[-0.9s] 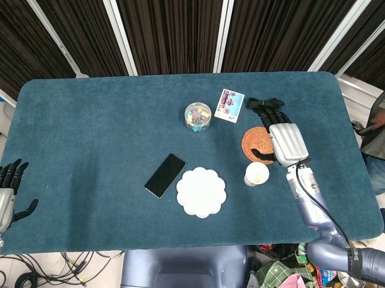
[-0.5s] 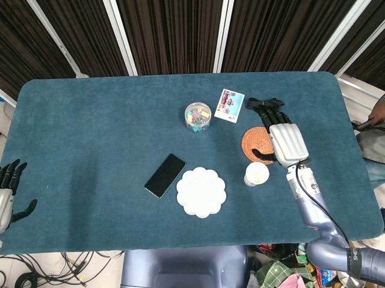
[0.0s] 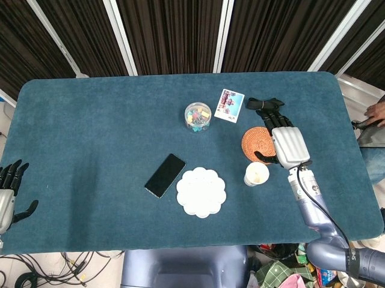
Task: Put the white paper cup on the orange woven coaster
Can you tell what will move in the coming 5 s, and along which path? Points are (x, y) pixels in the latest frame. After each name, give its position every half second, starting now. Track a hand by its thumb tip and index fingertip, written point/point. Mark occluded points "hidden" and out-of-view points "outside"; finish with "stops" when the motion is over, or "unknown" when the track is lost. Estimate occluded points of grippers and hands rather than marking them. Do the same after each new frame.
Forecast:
white paper cup: (256, 174) (256, 174) (256, 174) (256, 174) (256, 174) (255, 175) (255, 168) (257, 149) (260, 140) stops
right robot hand: (255, 152)/(257, 111) (261, 154)/(263, 113) (269, 166)/(273, 126) (269, 188)/(276, 150) (257, 191)/(264, 157) (251, 187)/(256, 162) (249, 179)/(256, 155) (251, 160)/(259, 136) (254, 150)/(263, 127) (253, 158)/(265, 124) (278, 158)/(289, 119)

